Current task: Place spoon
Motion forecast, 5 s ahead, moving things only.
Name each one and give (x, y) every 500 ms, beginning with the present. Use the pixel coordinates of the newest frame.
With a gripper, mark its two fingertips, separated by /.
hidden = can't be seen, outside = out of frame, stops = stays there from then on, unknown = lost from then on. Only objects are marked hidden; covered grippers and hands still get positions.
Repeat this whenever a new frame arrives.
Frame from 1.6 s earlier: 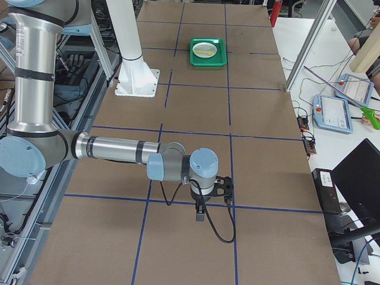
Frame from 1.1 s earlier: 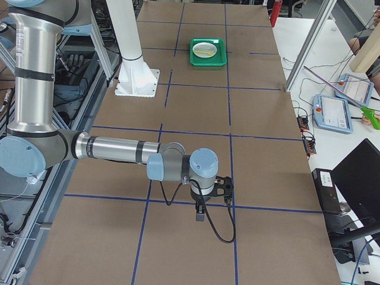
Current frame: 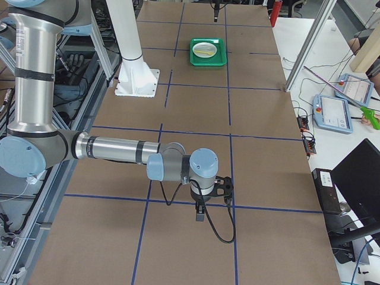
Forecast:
yellow plastic spoon: (204, 52) (204, 52) (204, 52) (204, 52) (204, 52) (204, 52) (204, 52) (204, 52) (204, 52) (207, 44) (210, 35)
robot's left gripper: (215, 19)/(214, 25) (210, 32)/(209, 39) (206, 45)/(205, 51) (205, 51)/(205, 56) (206, 52)/(205, 57) (205, 52)/(204, 57) (205, 52)/(204, 57) (204, 53)/(203, 58) (203, 55)/(203, 56) (203, 50)/(203, 51) (209, 38)/(209, 39)

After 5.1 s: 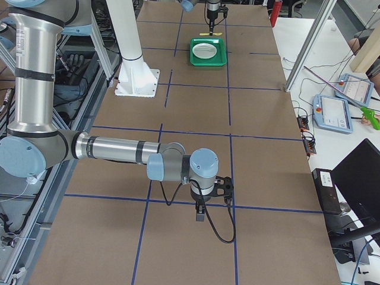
yellow plastic spoon: (211, 34) (209, 43) (208, 52) (207, 57) (207, 60) stops
robot's left gripper: (210, 37)/(210, 38) (210, 45)/(210, 46) (206, 55)/(207, 56) (205, 61)/(205, 62) (205, 61)/(205, 64) (207, 55)/(207, 61) (213, 39)/(213, 45) (224, 15)/(222, 21) (227, 3)/(223, 9) outside/(214, 0) outside/(208, 2)

